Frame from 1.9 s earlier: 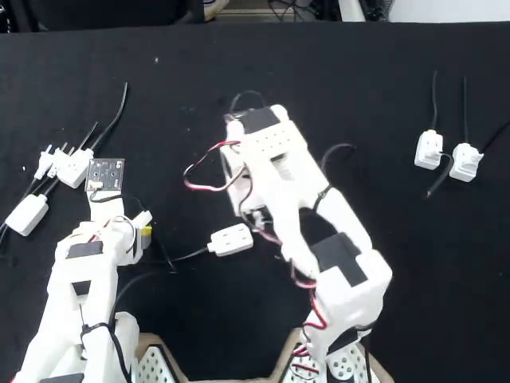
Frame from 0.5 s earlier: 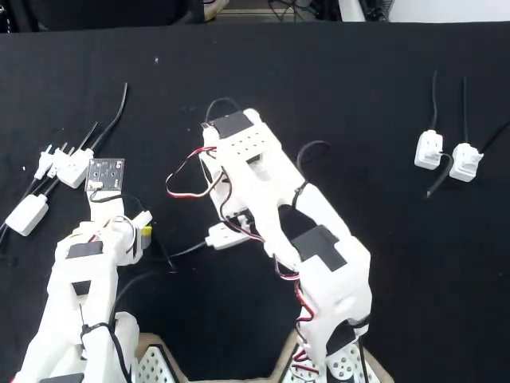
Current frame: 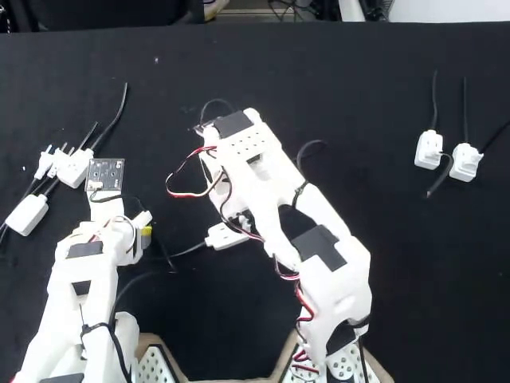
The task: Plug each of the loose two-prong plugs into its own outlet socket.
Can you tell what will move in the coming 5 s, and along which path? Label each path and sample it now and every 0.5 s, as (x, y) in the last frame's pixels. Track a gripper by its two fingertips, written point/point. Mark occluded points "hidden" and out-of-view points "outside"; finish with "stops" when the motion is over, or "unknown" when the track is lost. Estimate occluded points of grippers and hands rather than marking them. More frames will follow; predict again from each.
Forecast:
white outlet socket with black cord: (228, 235) (228, 235) (227, 233) (226, 231) (226, 229) (226, 231) (227, 232) (227, 234) (227, 234) (244, 241) (245, 239)
left gripper: (134, 239)/(143, 237) (134, 239)/(143, 237) (134, 239)/(143, 237) (134, 239)/(143, 237) (134, 239)/(143, 237) (134, 239)/(143, 237) (134, 239)/(143, 237) (140, 240)/(150, 238) (172, 245)/(182, 243) (206, 259)/(216, 260) (204, 243)/(214, 244)
right gripper: (250, 227)/(241, 216) (249, 227)/(241, 216) (248, 222)/(240, 212) (247, 218)/(239, 207) (246, 213)/(237, 203) (251, 212)/(243, 202) (256, 211)/(248, 200) (278, 211)/(270, 200) (367, 214)/(361, 202) (412, 239)/(409, 227) (414, 246)/(411, 234)

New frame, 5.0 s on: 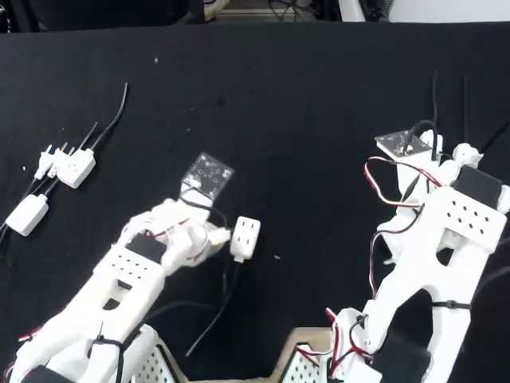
white outlet socket with black cord: (245, 239) (245, 239) (245, 239) (268, 251) stops
white two-prong plug with black cord: hidden hidden hidden hidden hidden hidden (302, 231) (297, 231) (292, 234) stops
left gripper: (204, 243)/(214, 244) (218, 218)/(229, 219) (221, 230)/(230, 232) (243, 242)/(253, 244) (207, 247)/(218, 248) (163, 251)/(174, 250) (151, 246)/(161, 244) (146, 243)/(155, 242) stops
right gripper: (414, 246)/(411, 234) (409, 247)/(406, 235) (401, 257)/(397, 245) (390, 256)/(385, 244) (360, 243)/(354, 232) (328, 228)/(321, 217) (314, 233)/(306, 222) (303, 235)/(295, 224) (297, 238)/(289, 228) (294, 240)/(285, 231) (294, 240)/(285, 231)

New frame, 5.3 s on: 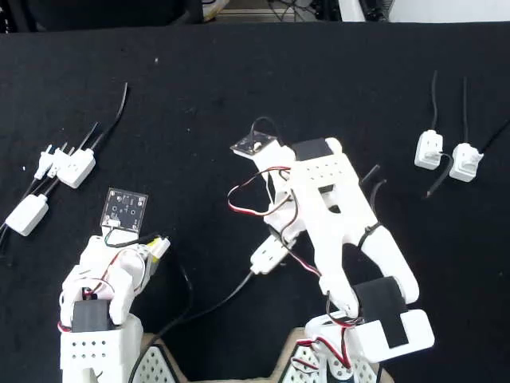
white two-prong plug with black cord: (288, 236) (284, 237) (285, 238) (283, 241) (280, 240) (280, 242) (280, 243) (280, 243) hidden hidden hidden
left gripper: (146, 243)/(155, 242) (146, 243)/(155, 242) (146, 243)/(155, 242) (146, 243)/(155, 242) (146, 243)/(155, 242) (146, 243)/(155, 242) (146, 243)/(155, 242) (146, 243)/(155, 242) (134, 238)/(145, 237) (109, 226)/(123, 221) (105, 224)/(120, 219)
right gripper: (294, 240)/(285, 231) (290, 241)/(281, 232) (291, 242)/(282, 232) (288, 245)/(280, 235) (287, 244)/(278, 235) (287, 245)/(276, 234) (288, 244)/(272, 230) (290, 247)/(272, 231) (287, 261)/(269, 233) (283, 267)/(266, 235) (281, 268)/(264, 239)

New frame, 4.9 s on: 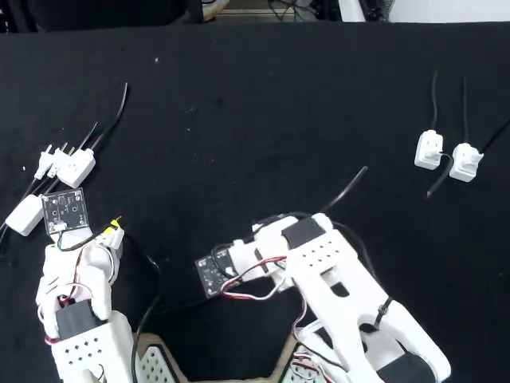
white outlet socket with black cord: hidden hidden (279, 246) (354, 180) (377, 162) (382, 151) (389, 154) (393, 156) hidden hidden hidden
right gripper: (281, 269)/(264, 239) (278, 265)/(264, 241) (287, 257)/(272, 235) (367, 184)/(341, 180) (390, 163)/(366, 159) (396, 152)/(371, 148) (408, 149)/(378, 143) (417, 133)/(384, 127) (399, 116)/(368, 112) (355, 143)/(325, 143) (310, 169)/(282, 174)

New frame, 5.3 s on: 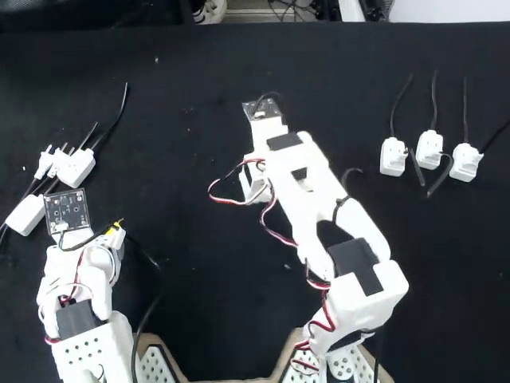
left gripper: (106, 225)/(121, 220) (99, 224)/(116, 218) (64, 214)/(89, 203) (38, 199)/(66, 186) (35, 195)/(65, 184) (33, 188)/(65, 175) (33, 187)/(67, 174) (31, 181)/(66, 174) (30, 176)/(65, 173) (20, 190)/(52, 194) (14, 202)/(42, 212)
right gripper: (284, 185)/(256, 193) (275, 200)/(248, 210) (275, 206)/(249, 218) stops

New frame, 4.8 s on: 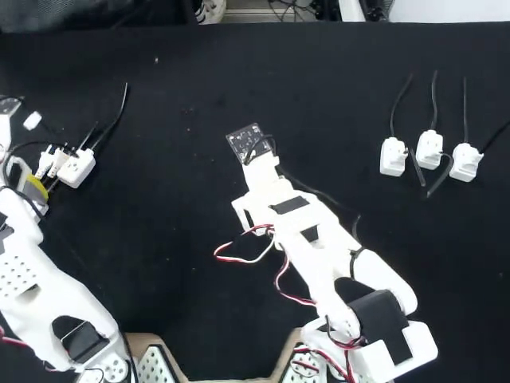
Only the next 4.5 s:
white outlet socket with black cord: (27, 215) (27, 215) (23, 210) (49, 211) (96, 221) (135, 231) (136, 234) (168, 239) (186, 240) (193, 240)
left gripper: (13, 201)/(42, 209) (15, 203)/(42, 215) (12, 199)/(37, 213) (37, 203)/(63, 214) (82, 214)/(110, 222) (118, 224)/(150, 230) (83, 215)/(116, 216) (117, 231)/(150, 238) (139, 232)/(170, 244) (142, 226)/(174, 237)
right gripper: (275, 207)/(249, 219) (275, 207)/(249, 219) (275, 207)/(249, 219) (278, 206)/(251, 217) (282, 204)/(256, 214) (286, 202)/(259, 211) (286, 202)/(259, 211) (306, 190)/(277, 195) (321, 185)/(291, 186) (326, 184)/(296, 184)

